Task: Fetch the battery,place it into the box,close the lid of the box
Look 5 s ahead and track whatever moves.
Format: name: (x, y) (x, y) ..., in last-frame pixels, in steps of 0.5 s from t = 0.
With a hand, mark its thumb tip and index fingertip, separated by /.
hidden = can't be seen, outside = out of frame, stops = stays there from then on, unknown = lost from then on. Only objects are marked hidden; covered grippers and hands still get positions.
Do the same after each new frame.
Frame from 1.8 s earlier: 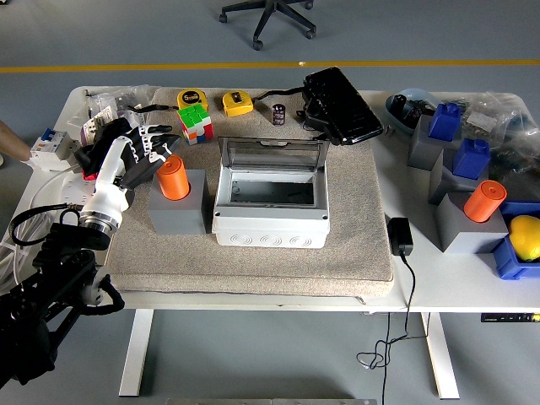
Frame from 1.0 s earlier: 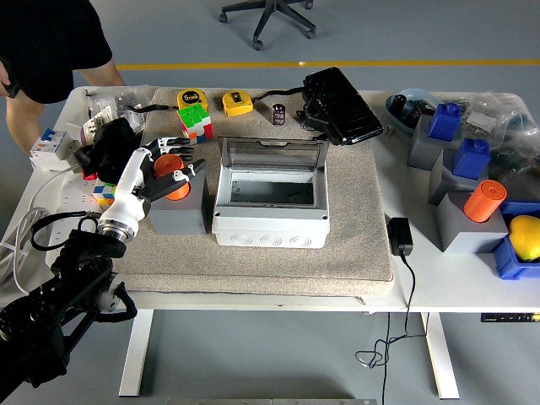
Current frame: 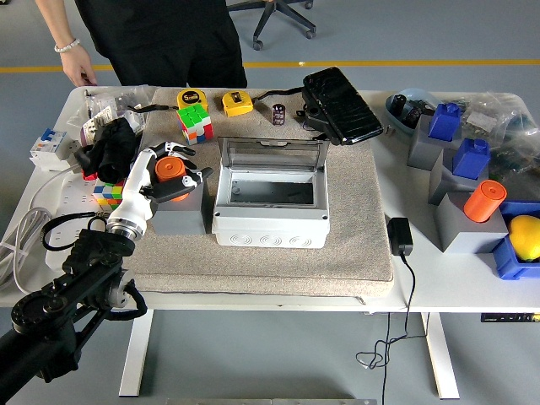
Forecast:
orange cylindrical battery: (173, 179) (177, 178) (181, 166) (215, 170) (256, 179) (280, 181) (278, 184) (273, 189) stops
five-fingered robot hand: (211, 170)/(195, 153) (210, 160)/(196, 157) (213, 150)/(201, 147) (251, 170)/(238, 164) (289, 190)/(280, 177) (308, 192)/(303, 174) (310, 195)/(308, 179) (320, 206)/(316, 185) (334, 210)/(329, 181) (332, 197)/(325, 165) (309, 193)/(298, 163)
human hand with bracelet on the left: (94, 83)/(88, 89) (140, 65)/(136, 71) (158, 56)/(155, 62) (157, 63)/(154, 69) (156, 67)/(153, 73) (154, 66)/(151, 73) (154, 66)/(151, 72) stops
human hand with watch on the right: outside (262, 101)/(266, 121) (257, 121)/(263, 142) (254, 133)/(262, 156) stops

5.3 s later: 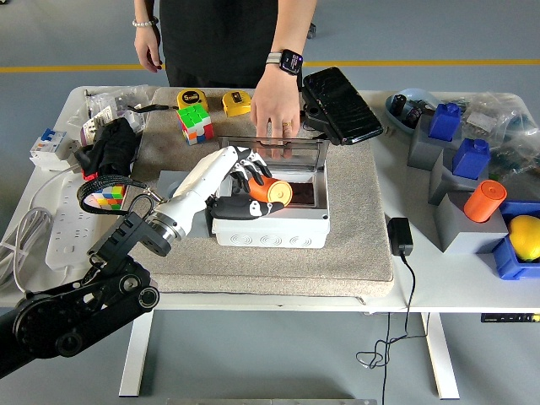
orange cylindrical battery: (270, 191) (278, 193) (284, 189) (273, 188) stops
transparent box lid: (273, 154) (273, 154) (273, 154) (273, 154) (273, 152) (273, 160) (272, 177) (272, 185) stops
five-fingered robot hand: (283, 205)/(271, 176) (300, 220)/(288, 191) (342, 201)/(330, 172) (329, 142)/(321, 105) (310, 157)/(297, 115) (305, 189)/(291, 151) (309, 206)/(295, 168) (285, 159)/(269, 124) (203, 95)/(183, 70) (139, 70)/(116, 52) (111, 67)/(89, 51)
human hand with bracelet on the left: (159, 66)/(156, 73) (159, 66)/(156, 73) (159, 66)/(155, 73) (158, 65)/(155, 72) (157, 64)/(154, 71) (158, 64)/(154, 71) (160, 64)/(156, 71) (147, 39)/(145, 46) outside outside outside
human hand with watch on the right: (255, 132)/(262, 156) (255, 132)/(262, 156) (255, 132)/(262, 156) (252, 127)/(257, 153) (248, 123)/(254, 152) (247, 126)/(254, 153) (249, 127)/(253, 154) (233, 107)/(244, 131) (93, 60)/(97, 72) outside outside

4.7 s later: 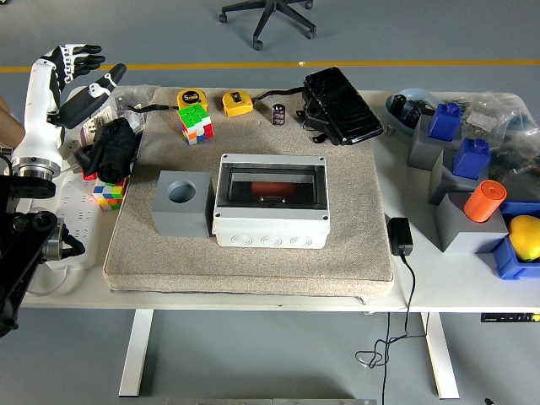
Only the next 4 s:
five-fingered robot hand: (124, 66)/(101, 49) (103, 68)/(80, 52) (89, 74)/(66, 60) (81, 80)/(59, 66) (78, 81)/(54, 67) (75, 78)/(52, 65) (73, 73)/(50, 60) (75, 72)/(52, 59) (76, 71)/(54, 57)

